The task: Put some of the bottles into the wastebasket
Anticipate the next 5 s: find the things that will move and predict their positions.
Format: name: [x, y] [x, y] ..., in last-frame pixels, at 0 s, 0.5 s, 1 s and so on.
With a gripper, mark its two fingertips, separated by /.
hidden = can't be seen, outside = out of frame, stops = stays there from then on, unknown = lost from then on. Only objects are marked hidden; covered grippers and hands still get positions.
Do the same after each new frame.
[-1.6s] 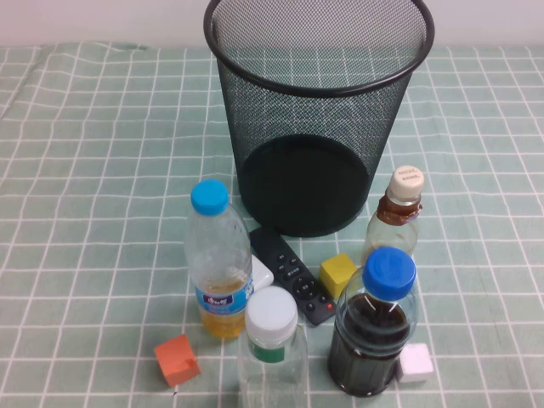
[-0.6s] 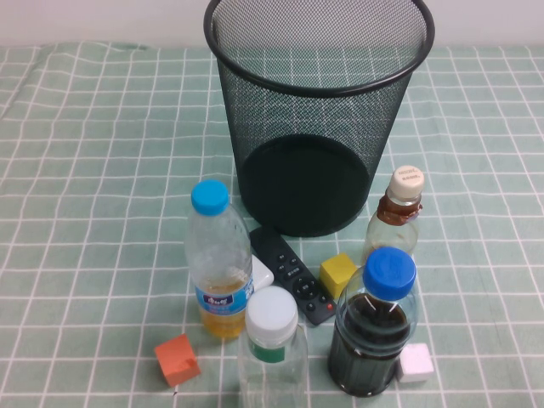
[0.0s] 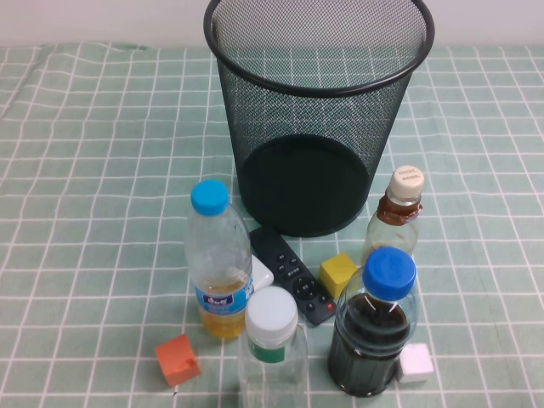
clear bottle with white cap and green neck label: [272, 359] [272, 359] [272, 359] [272, 359] [272, 359] [272, 354] [267, 349] [231, 287] [196, 47] [329, 25] [306, 101]
robot's left gripper: outside outside [77, 242]/[77, 242] [157, 179]/[185, 213] [220, 316]/[223, 385] [266, 264]/[283, 339] [275, 281]/[286, 317] [242, 247]/[259, 277] outside outside outside

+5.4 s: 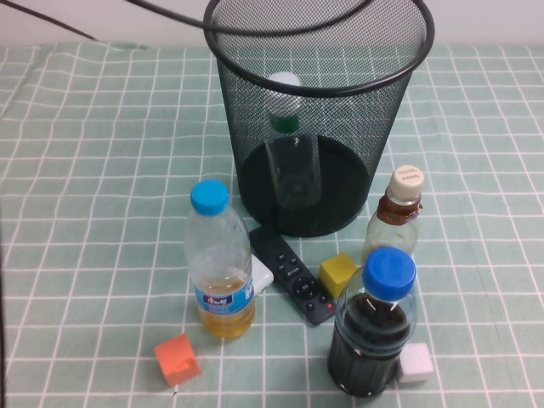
clear bottle with white cap and green neck label: [292, 144] [326, 129] [328, 135] [315, 140] [311, 146] [311, 146] [311, 146] [297, 150] [308, 146] stops
clear bottle with cream cap and brown neck label: [393, 229] [393, 229] [393, 229] [392, 230] [391, 233] [531, 21] [321, 30] [342, 149] [354, 150] stops
robot's left gripper: outside outside [75, 176]/[75, 177] [75, 213]/[75, 213] [77, 220]/[77, 220] [67, 332]/[67, 332] [101, 377]/[101, 377] [106, 350]/[106, 350] [1, 388]/[1, 388] [4, 339]/[4, 339] [23, 354]/[23, 354]
robot's right gripper: outside outside [454, 179]/[482, 163] [396, 184]/[438, 165] [401, 192]/[421, 184] outside outside outside outside outside [511, 265]/[511, 264]

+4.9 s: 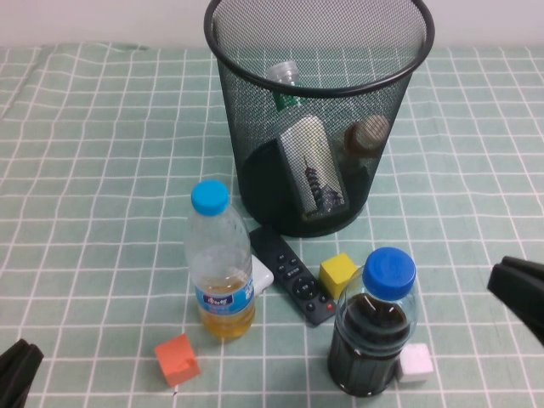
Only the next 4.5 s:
robot's left gripper: [23, 354]/[23, 354] [23, 354]/[23, 354] [24, 355]/[24, 355] [24, 355]/[24, 355] [26, 356]/[26, 356] [26, 356]/[26, 356] [26, 356]/[26, 356] [26, 356]/[26, 356] [25, 356]/[26, 356] outside
robot's right gripper: [526, 256]/[527, 255] [505, 265]/[506, 264] [541, 249]/[542, 248] outside outside outside outside outside stops

